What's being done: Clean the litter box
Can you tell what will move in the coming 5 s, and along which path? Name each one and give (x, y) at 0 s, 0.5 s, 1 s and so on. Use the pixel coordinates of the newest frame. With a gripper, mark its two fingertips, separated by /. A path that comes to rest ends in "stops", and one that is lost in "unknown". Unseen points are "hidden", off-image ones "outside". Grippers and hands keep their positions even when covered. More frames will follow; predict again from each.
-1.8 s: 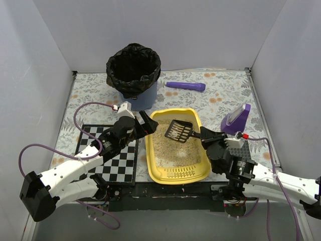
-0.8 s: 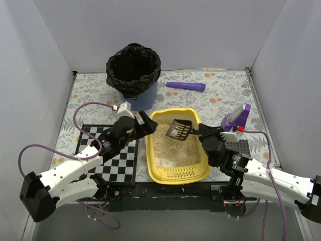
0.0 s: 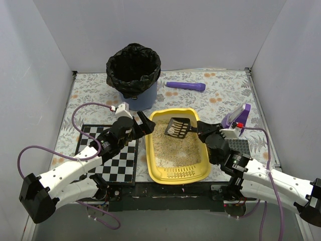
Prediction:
black slotted litter scoop: (186, 129) (182, 116) (171, 83) (155, 60) (158, 57) (172, 81) (179, 129) (169, 137) (167, 135) (166, 131) (171, 129)
small beige litter clump: (171, 131) (171, 118) (161, 86) hidden hidden hidden hidden hidden hidden hidden hidden
robot's left gripper: (139, 128)/(154, 123) (138, 129)/(154, 123) (136, 129)/(151, 123) (134, 131)/(149, 125) (134, 131)/(149, 125) (137, 131)/(153, 126) (145, 130)/(157, 127) (148, 130)/(154, 128) stops
robot's right gripper: (199, 121)/(200, 122) (196, 119)/(197, 120) (186, 71)/(188, 72) (155, 55)/(158, 56) (161, 42)/(163, 43) (182, 72)/(184, 71) (185, 120)/(187, 120) (167, 123)/(169, 123) (184, 119)/(186, 119) (170, 115)/(172, 115) (175, 114)/(177, 114)

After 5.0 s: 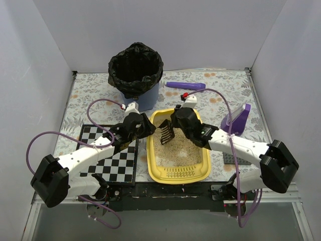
black slotted litter scoop: (170, 129) (193, 124) (189, 126) (177, 128) (167, 129) (190, 123) (180, 132) (171, 149) (179, 126) (184, 136) (184, 131)
robot's right gripper: (173, 114)/(175, 114) (195, 109)/(197, 109) (183, 113)/(185, 112) (162, 114)/(164, 114) (164, 115)/(166, 114) (190, 110)/(192, 110) (178, 117)/(180, 117) (162, 142)/(163, 141) (173, 109)/(175, 108) (174, 138)/(175, 136) (172, 152)/(172, 151)

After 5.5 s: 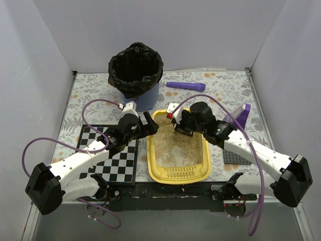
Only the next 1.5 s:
black slotted litter scoop: (184, 127) (184, 128) (183, 135) (183, 141)
robot's right gripper: (173, 122)/(174, 120) (179, 110)/(180, 108) (171, 131)/(173, 128) (178, 115)/(192, 105)

